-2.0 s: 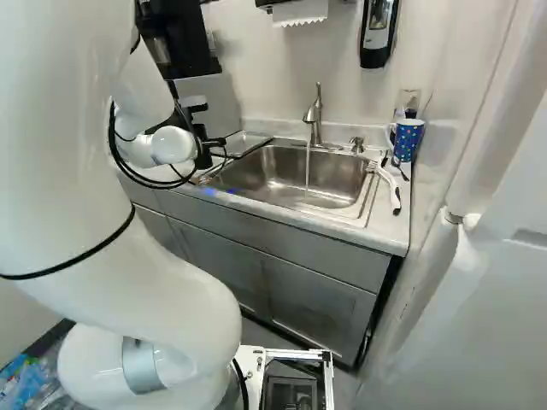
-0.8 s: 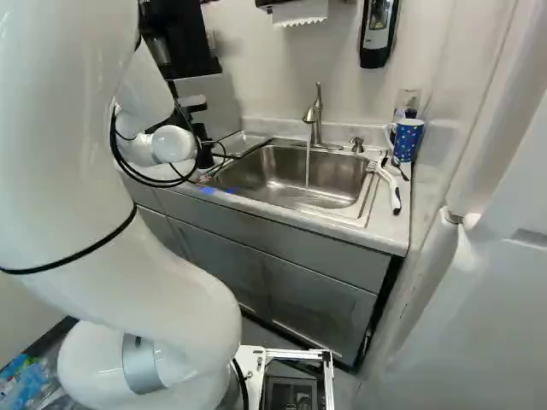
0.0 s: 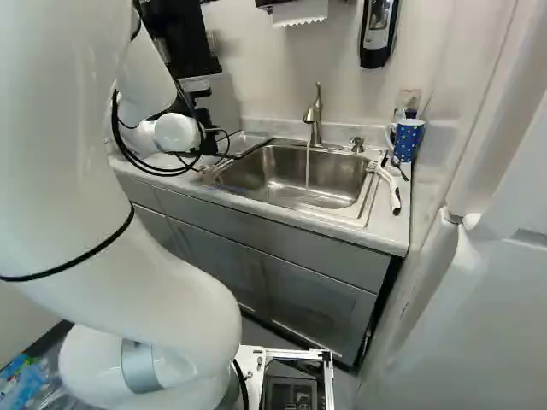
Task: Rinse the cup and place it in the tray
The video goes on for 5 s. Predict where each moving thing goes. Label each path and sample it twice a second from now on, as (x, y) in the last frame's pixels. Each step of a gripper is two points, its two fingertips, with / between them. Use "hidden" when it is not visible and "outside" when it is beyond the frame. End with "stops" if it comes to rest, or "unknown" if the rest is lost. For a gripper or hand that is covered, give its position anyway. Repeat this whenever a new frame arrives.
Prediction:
black cup: (203, 132) (211, 120) (222, 117) (235, 117) (248, 118) (257, 125) (266, 132) (271, 138) (274, 142) (276, 146) (282, 152)
robot gripper: (196, 130)/(215, 134) (203, 119)/(222, 122) (214, 115)/(233, 119) (226, 115)/(247, 118) (239, 116)/(259, 119) (247, 123)/(268, 126) (256, 130)/(277, 133) (261, 136)/(282, 139) (264, 140)/(285, 143) (267, 144)/(287, 148) (272, 151)/(292, 155)

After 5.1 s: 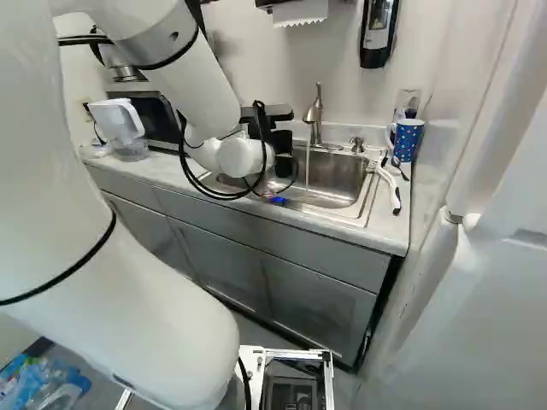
black cup: (283, 154) (289, 155) (295, 156) (302, 156) (308, 155) stops
robot gripper: (273, 153)/(293, 156) (279, 154)/(299, 158) (286, 155)/(305, 159) (293, 155)/(312, 158) (298, 155)/(318, 158) stops

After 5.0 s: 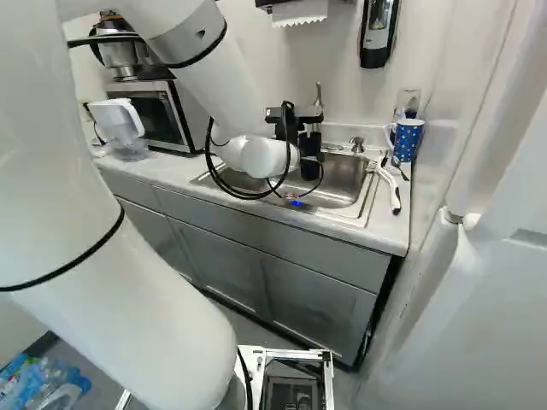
black cup: (309, 155) (309, 155) (309, 155) (309, 155) (309, 155) (309, 155) (303, 155) (296, 155) (288, 155) (280, 149) (272, 142)
robot gripper: (300, 155)/(320, 158) (300, 155)/(320, 158) (300, 155)/(320, 158) (300, 155)/(320, 158) (300, 155)/(320, 158) (300, 155)/(320, 158) (294, 154)/(314, 158) (286, 154)/(306, 157) (278, 154)/(298, 157) (271, 148)/(291, 151) (263, 140)/(283, 143)

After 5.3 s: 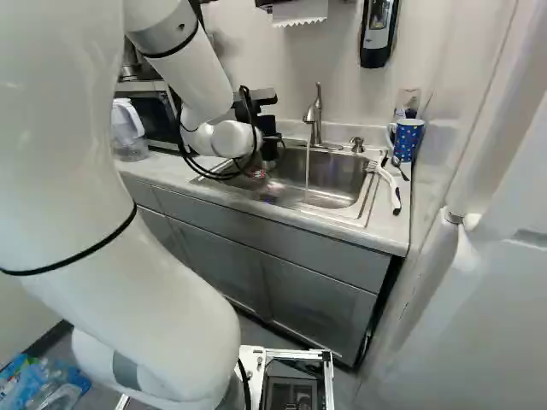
black cup: (268, 138) (267, 129) (266, 121) (265, 113) (264, 106) (263, 99) stops
robot gripper: (259, 136)/(279, 138) (258, 127)/(278, 130) (257, 119)/(277, 121) (255, 110)/(276, 112) (255, 103)/(276, 105) (254, 96)/(275, 97) (254, 96)/(276, 98) (255, 94)/(275, 102) (257, 92)/(275, 105) (259, 90)/(273, 108) (263, 88)/(271, 109)

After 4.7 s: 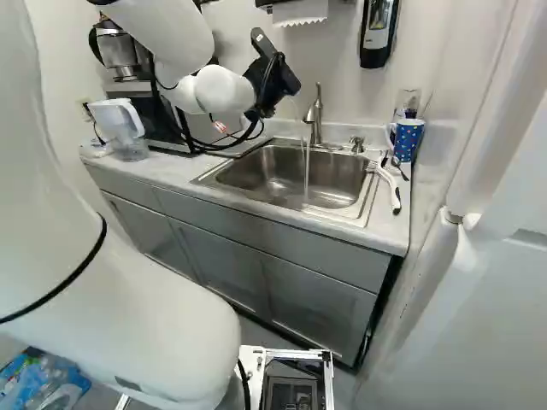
robot gripper: (261, 89)/(273, 108) (264, 88)/(270, 109) (267, 87)/(268, 110) (270, 88)/(266, 110) (272, 89)/(264, 110) (272, 89)/(264, 110) (271, 89)/(264, 110) (270, 87)/(266, 110) (267, 88)/(268, 110) (264, 88)/(270, 109) (261, 89)/(272, 109)

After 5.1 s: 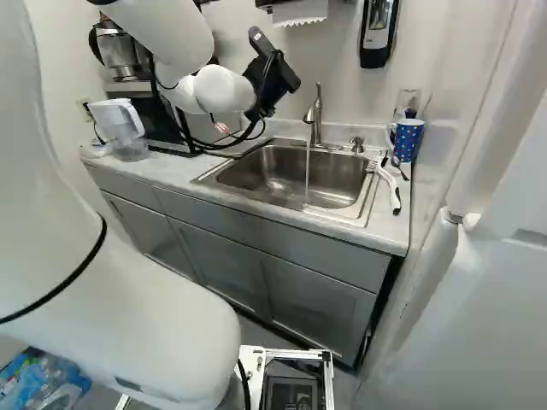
black cup: (266, 98) (265, 99) (265, 99) (264, 99) (263, 98) (257, 98) (248, 97) (240, 97) (234, 98) (234, 105) (235, 113)
robot gripper: (261, 89)/(273, 108) (258, 91)/(274, 105) (256, 94)/(275, 102) (254, 96)/(276, 99) (253, 95)/(275, 97) (248, 94)/(269, 96) (239, 94)/(260, 95) (231, 93)/(251, 95) (226, 95)/(245, 96) (226, 102)/(244, 104) (227, 110)/(245, 112)

